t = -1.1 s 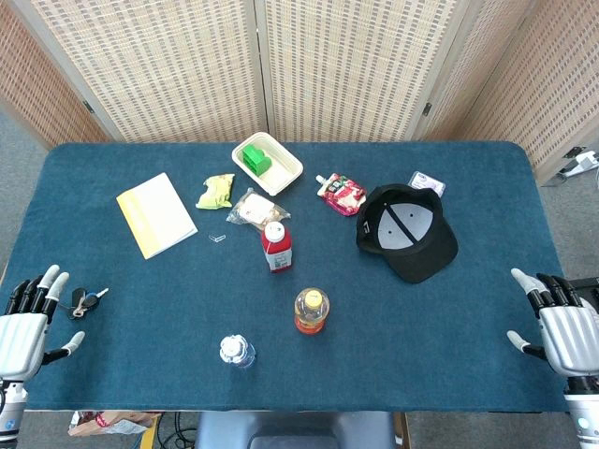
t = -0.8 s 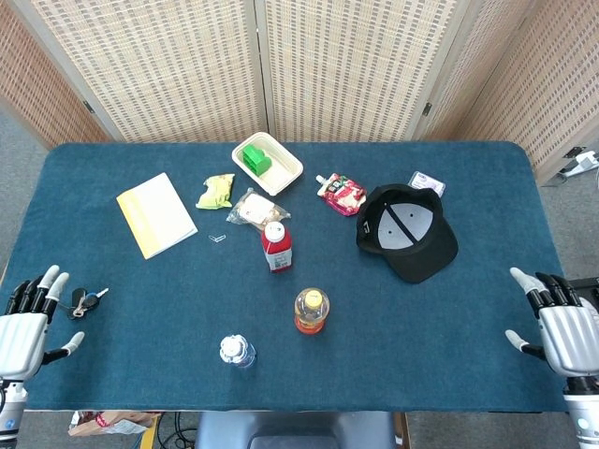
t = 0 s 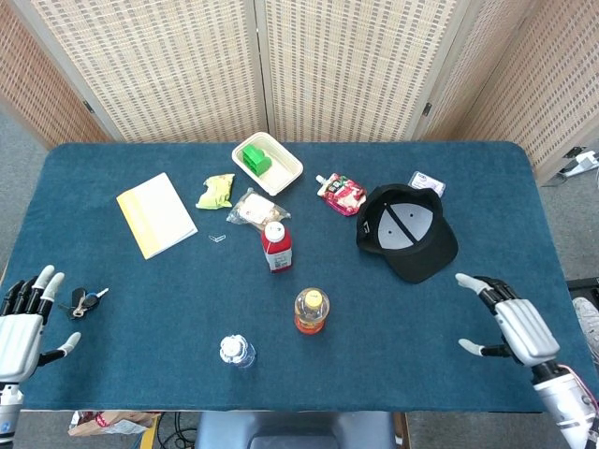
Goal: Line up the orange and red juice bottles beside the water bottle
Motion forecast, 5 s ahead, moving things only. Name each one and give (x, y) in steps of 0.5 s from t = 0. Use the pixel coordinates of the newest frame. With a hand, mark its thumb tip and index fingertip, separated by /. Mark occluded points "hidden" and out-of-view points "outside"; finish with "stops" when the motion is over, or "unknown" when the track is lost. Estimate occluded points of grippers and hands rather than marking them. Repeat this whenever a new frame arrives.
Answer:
orange juice bottle with yellow cap: (312, 311) (312, 311) (312, 311) (312, 311) (310, 314) (310, 336) (301, 345) (302, 352) stops
left robot hand: (79, 334)/(63, 274) (78, 334)/(61, 273) (75, 334)/(57, 274) (69, 335)/(50, 275) (67, 336)/(48, 276) (72, 336)/(53, 276) (68, 337)/(50, 277) (68, 338)/(49, 278) (69, 337)/(51, 277) (73, 338)/(55, 278) (68, 343)/(49, 282)
right robot hand: (460, 341)/(457, 275) (394, 344)/(377, 275) (350, 337)/(328, 270) (323, 334)/(301, 270) (310, 329)/(292, 293) (310, 352)/(290, 322) (301, 361)/(282, 332) (308, 368)/(283, 329) (323, 348)/(296, 280) (334, 299)/(322, 228) (305, 280)/(295, 215)

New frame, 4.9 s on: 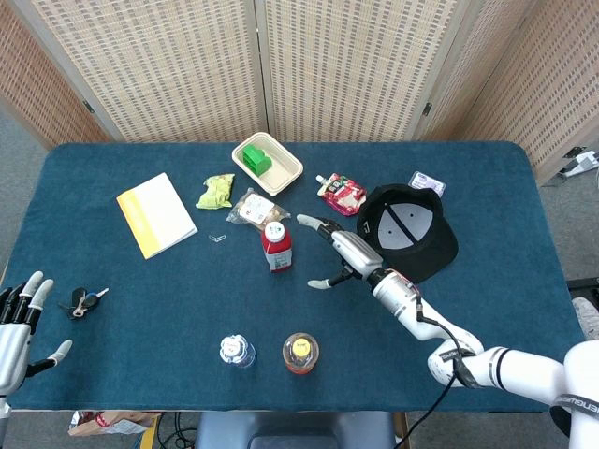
red juice bottle with white cap: (277, 248) (277, 248) (278, 249) (283, 254) (333, 273) (356, 325) (360, 342) (361, 350) stops
left robot hand: (70, 341)/(51, 281) (62, 346)/(41, 285) (58, 347)/(36, 286) (58, 347)/(36, 286) (67, 344)/(48, 283) (72, 342)/(54, 282) (73, 342)/(54, 282) (74, 344)/(57, 283) (73, 344)/(56, 283) (74, 343)/(57, 282) (75, 339)/(59, 278)
right robot hand: (309, 283)/(298, 217) (291, 270)/(282, 211) (281, 267)/(269, 221) (285, 264)/(273, 231) (339, 288)/(324, 254) (363, 339)/(345, 305) (368, 356)/(349, 324) (369, 363)/(349, 332) (368, 363)/(348, 331) (376, 366)/(350, 305) (404, 331)/(388, 267)

